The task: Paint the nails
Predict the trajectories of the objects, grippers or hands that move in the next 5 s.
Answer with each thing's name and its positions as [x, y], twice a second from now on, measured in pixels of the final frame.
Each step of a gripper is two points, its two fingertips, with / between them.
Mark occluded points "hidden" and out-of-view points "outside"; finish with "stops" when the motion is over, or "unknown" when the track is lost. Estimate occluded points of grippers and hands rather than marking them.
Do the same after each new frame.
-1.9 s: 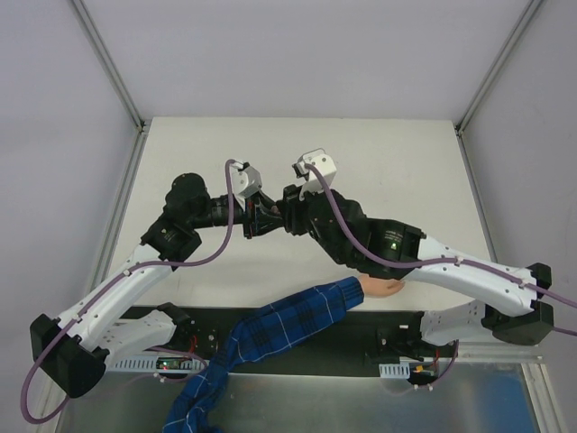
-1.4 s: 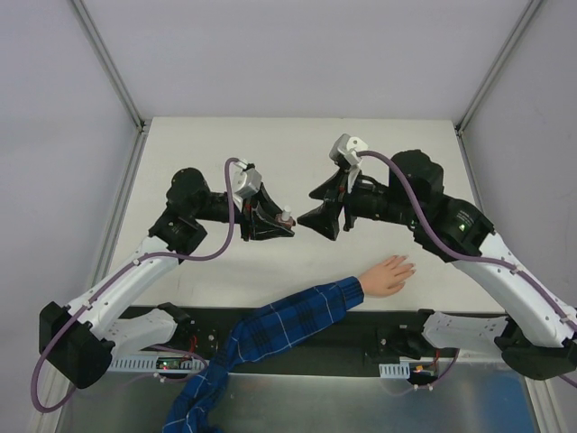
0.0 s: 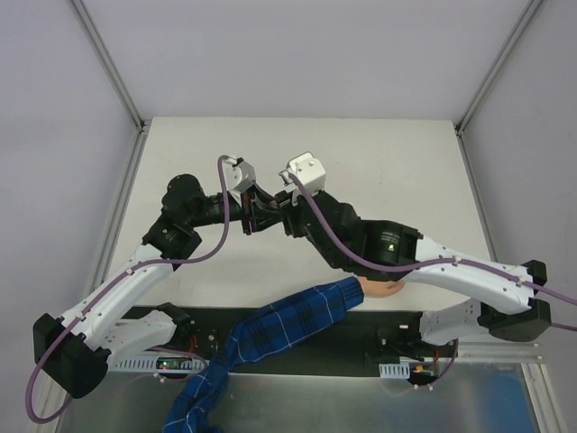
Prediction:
nail polish bottle with white cap: [275, 206] [282, 214] [288, 223] [276, 211] [285, 215] [289, 218] [289, 221] [273, 209] [288, 218] [288, 224] [280, 214]
robot's left gripper: [289, 207]/[291, 212] [297, 226]/[296, 231] [297, 228]/[295, 234] [293, 211]/[294, 216] [294, 217]/[294, 222] [298, 227]/[297, 232] [298, 225]/[297, 230] [289, 210]/[291, 215] [297, 223]/[297, 228] [297, 233]/[296, 238] [293, 212]/[294, 217]
robot's right gripper: [279, 201]/[293, 194] [294, 212]/[307, 186] [278, 214]/[280, 210] [282, 198]/[284, 198] [306, 202]/[334, 181] [281, 221]/[292, 201] [283, 209]/[284, 208] [275, 196]/[285, 193] [290, 208]/[304, 190] [281, 222]/[282, 218] [278, 199]/[282, 197]

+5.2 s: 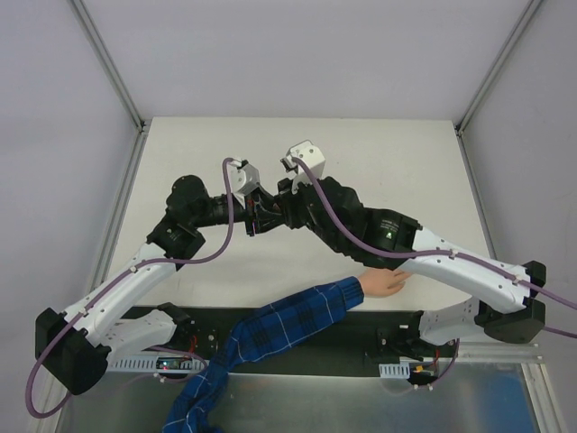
nail polish bottle with white cap: [276, 207] [289, 219] [291, 227] [288, 226] [283, 217] [283, 216] [288, 221] [282, 217] [275, 211] [289, 216] [293, 223]
robot's left gripper: [292, 208]/[294, 213] [298, 224]/[298, 229] [300, 237]/[298, 242] [300, 237]/[298, 242] [289, 210]/[290, 216] [294, 218]/[295, 223] [303, 232]/[301, 237] [302, 227]/[302, 232] [289, 210]/[291, 214] [298, 219]/[299, 224] [302, 229]/[301, 234]
robot's right gripper: [276, 196]/[283, 192] [290, 206]/[304, 188] [284, 222]/[287, 209] [282, 223]/[283, 221] [276, 201]/[279, 200] [282, 202]/[304, 185] [289, 214]/[297, 196] [288, 215]/[288, 214] [281, 200]/[283, 199] [292, 202]/[307, 189] [288, 215]/[294, 204]

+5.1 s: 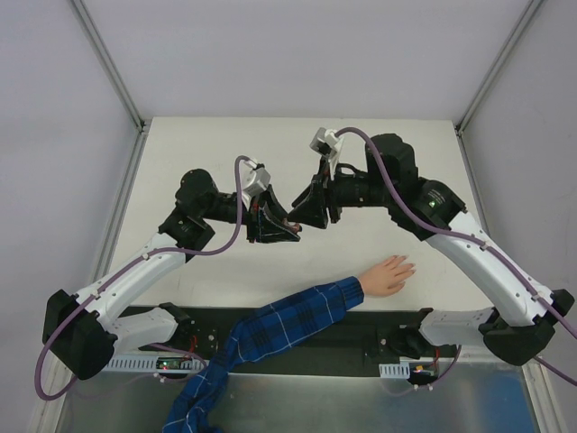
nail polish bottle with white cap: [293, 224] [286, 221] [275, 215] [284, 217] [291, 224] [284, 219] [275, 211] [290, 221] [290, 222] [284, 213] [306, 204]
robot's left gripper: [302, 229]/[301, 234] [299, 224]/[299, 228] [290, 216]/[292, 221] [297, 220]/[297, 225] [301, 234]/[300, 239] [300, 226]/[300, 230] [290, 210]/[291, 214] [299, 224]/[299, 229] [299, 228]/[299, 233] [290, 212]/[292, 217] [270, 187]/[284, 211]
robot's right gripper: [287, 216]/[292, 205] [283, 211]/[284, 210] [276, 206]/[285, 203] [284, 218]/[305, 191] [287, 232]/[292, 214] [287, 216]/[288, 215] [276, 202]/[283, 199] [285, 215]/[296, 200] [286, 214]/[286, 213] [281, 201]/[282, 201] [313, 191]/[315, 190]

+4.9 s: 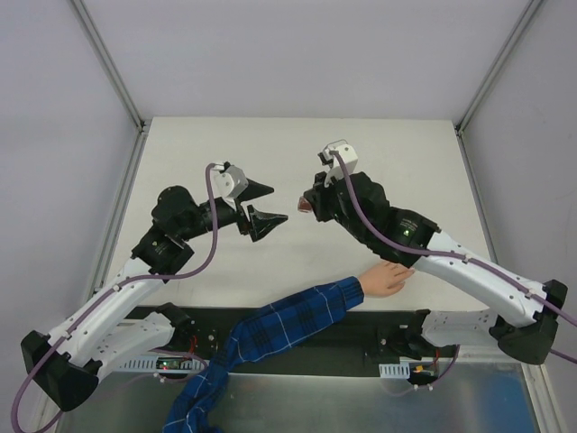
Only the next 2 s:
nail polish bottle with white cap: [306, 204] hidden hidden hidden [329, 210]
robot's left gripper: [274, 189]/[287, 213] [262, 182]/[279, 206] [261, 181]/[280, 204] [261, 181]/[279, 203] [257, 181]/[277, 198]
robot's right gripper: [308, 192]/[309, 191] [336, 200]/[337, 200] [331, 200]/[332, 200] [321, 199]/[341, 199] [351, 200]/[381, 199]

